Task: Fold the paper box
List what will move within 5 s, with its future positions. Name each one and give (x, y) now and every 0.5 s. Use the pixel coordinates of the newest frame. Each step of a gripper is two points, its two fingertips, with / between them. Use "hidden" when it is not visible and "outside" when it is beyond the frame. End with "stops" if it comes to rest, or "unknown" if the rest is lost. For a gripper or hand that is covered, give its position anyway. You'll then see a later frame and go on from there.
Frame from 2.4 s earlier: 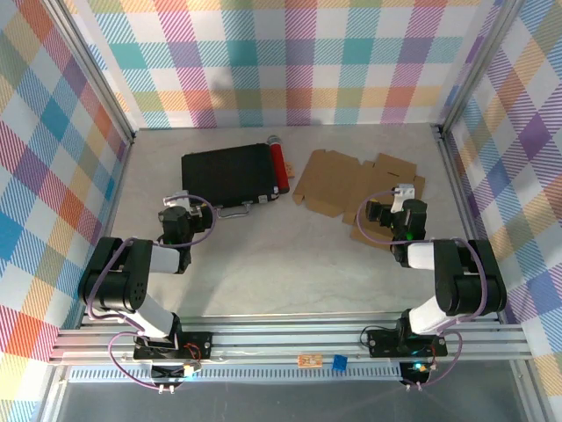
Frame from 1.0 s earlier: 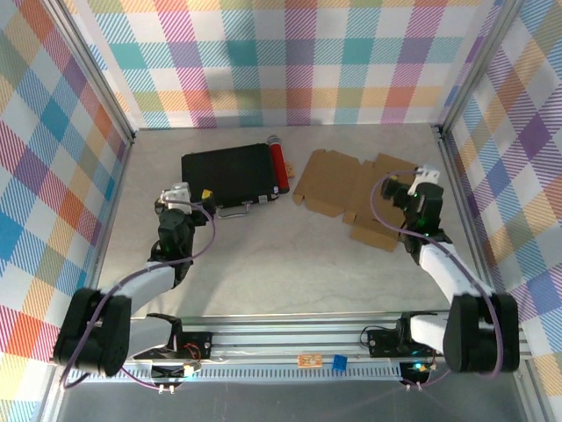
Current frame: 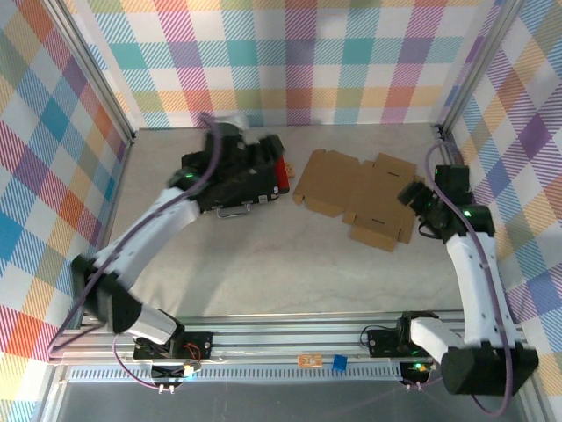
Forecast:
brown cardboard box: (360, 193) (360, 193) (359, 193) (357, 191) (357, 189) (360, 186) (362, 183) (365, 181) (364, 177) (365, 169) (367, 162)
robot's left gripper: (256, 154)/(279, 144) (338, 213)/(347, 210) (344, 217)/(351, 214) (342, 221)/(350, 218) (340, 220)/(349, 217) (344, 215)/(354, 200) (364, 224)/(369, 204) (367, 220)/(370, 201) (373, 200)/(373, 199) (366, 164)/(366, 163) (364, 158)/(364, 158)
robot's right gripper: (409, 196)/(433, 218) (396, 233)/(407, 247) (388, 227)/(395, 238) (388, 228)/(395, 238) (391, 228)/(392, 229) (398, 213)/(398, 213) (397, 214)/(397, 214) (397, 213)/(397, 213) (399, 197)/(401, 203) (444, 143)/(450, 170) (428, 168)/(431, 190)

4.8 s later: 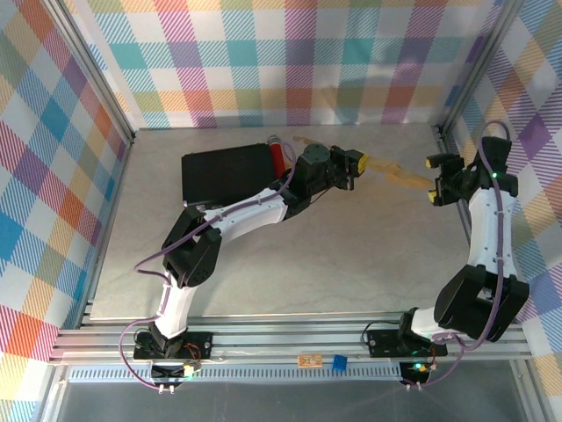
brown cardboard box: (369, 163) (364, 160) (372, 157) (390, 153) (407, 148) (385, 170) (335, 207) (332, 214) (325, 216) stops
robot's left gripper: (366, 157)/(366, 157) (360, 154)/(360, 154) (359, 154)/(359, 153) (357, 155)/(357, 153) (295, 141)/(300, 119) (240, 166)/(253, 148) (224, 182)/(239, 164) (270, 181)/(279, 170) (288, 179)/(309, 189) (290, 174)/(301, 186) (295, 186)/(295, 186)
robot's right gripper: (428, 165)/(431, 190) (428, 164)/(428, 185) (420, 159)/(414, 177) (407, 166)/(407, 166) (429, 121)/(429, 121) (402, 136)/(402, 136) (303, 164)/(303, 164) (301, 172)/(301, 172) (304, 170)/(304, 171) (305, 171)/(305, 171) (308, 164)/(313, 175)

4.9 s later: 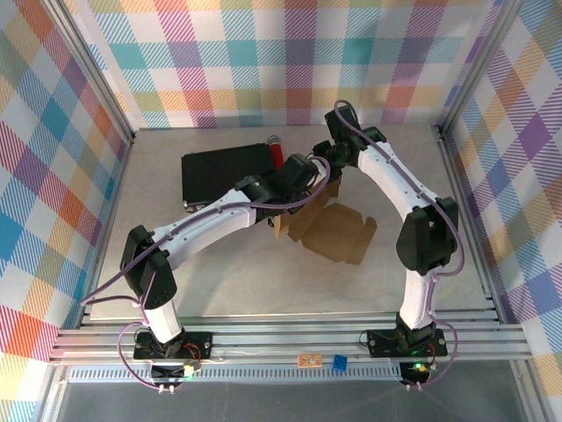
brown cardboard box: (321, 218) (322, 220) (322, 220) (332, 236) (306, 224) (302, 222) (302, 223) (302, 222) (303, 217) (303, 214) (305, 221)
robot's left gripper: (295, 184)/(295, 184) (296, 186)/(296, 186) (296, 186)/(296, 186) (277, 169)/(295, 181) (262, 157)/(268, 144) (275, 175)/(280, 160) (274, 184)/(281, 170) (278, 175)/(278, 175) (248, 185)/(260, 176) (252, 236)/(265, 233) (257, 222)/(270, 220)
robot's right gripper: (307, 168)/(310, 174) (316, 161)/(319, 172) (313, 163)/(315, 170) (315, 180)/(315, 180) (305, 171)/(305, 171) (306, 170)/(306, 170) (305, 170)/(305, 170) (305, 170)/(305, 170) (312, 164)/(312, 164) (311, 164)/(311, 164) (311, 170)/(311, 170)

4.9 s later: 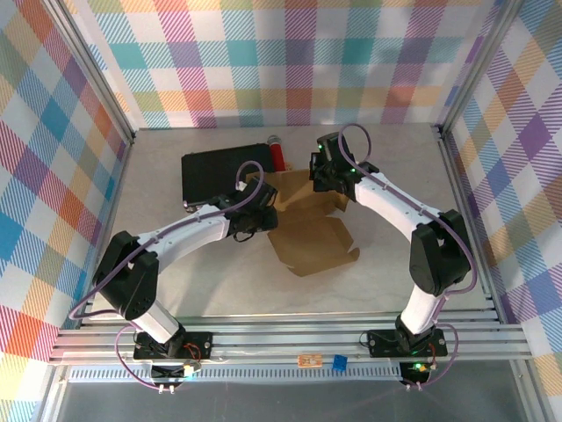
brown cardboard box: (304, 220) (307, 224) (307, 224) (317, 219) (319, 213) (321, 216) (324, 220) (310, 229) (309, 234) (313, 225) (308, 209)
robot's left gripper: (256, 222)/(271, 220) (271, 221)/(279, 220) (270, 224)/(287, 223) (229, 180)/(244, 178) (256, 205)/(265, 207) (245, 194)/(262, 201) (265, 214)/(282, 221) (264, 205)/(264, 205) (244, 208)/(256, 208) (227, 187)/(245, 182) (242, 206)/(249, 206)
robot's right gripper: (311, 169)/(311, 169) (311, 171)/(311, 171) (311, 171)/(311, 171) (318, 163)/(318, 163) (315, 165)/(315, 165) (315, 167)/(315, 167) (315, 169)/(315, 169) (316, 174)/(316, 174) (306, 187)/(306, 187) (298, 174)/(298, 174) (295, 172)/(295, 172)

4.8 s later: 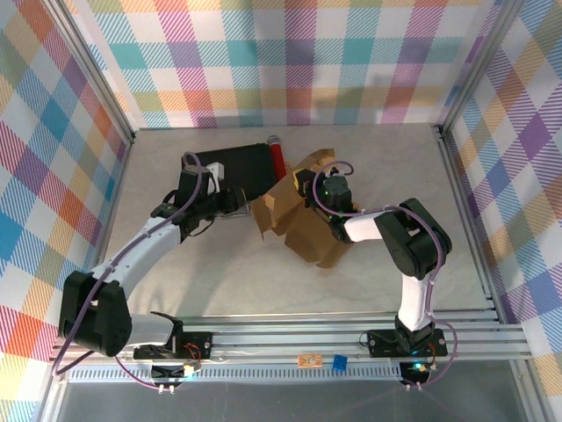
brown cardboard box: (307, 210) (308, 208) (308, 207) (308, 205) (308, 202) (306, 200) stops
robot's left gripper: (234, 198)/(242, 196) (251, 219)/(259, 220) (264, 221)/(272, 224) (270, 221)/(278, 224) (273, 217)/(282, 221) (273, 212)/(280, 215) (276, 205)/(285, 207) (270, 207)/(280, 209) (267, 205)/(277, 206) (276, 204)/(284, 204) (278, 202)/(283, 202)

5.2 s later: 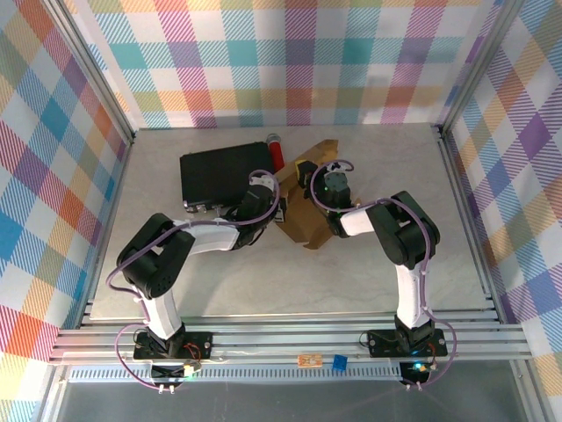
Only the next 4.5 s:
brown cardboard box: (308, 195) (308, 193) (306, 196) (306, 199) (306, 200) (330, 227) (344, 237) (338, 225) (333, 218) (332, 218)
red microphone: (278, 162) (277, 160) (276, 159) (275, 155) (273, 149) stops
robot's left gripper: (279, 200)/(281, 200) (277, 196)/(287, 196) (280, 196)/(285, 197) (272, 195)/(285, 197) (266, 199)/(281, 201) (265, 200)/(280, 202) (269, 218)/(282, 221) (261, 177)/(277, 171) (275, 175)/(282, 161) (285, 180)/(291, 165)
robot's right gripper: (296, 163)/(296, 163) (298, 162)/(298, 162) (302, 166)/(302, 166) (302, 173)/(302, 173) (312, 179)/(312, 179) (331, 185)/(331, 185) (323, 182)/(323, 182) (325, 170)/(325, 170) (331, 162)/(331, 162) (332, 170)/(332, 170)

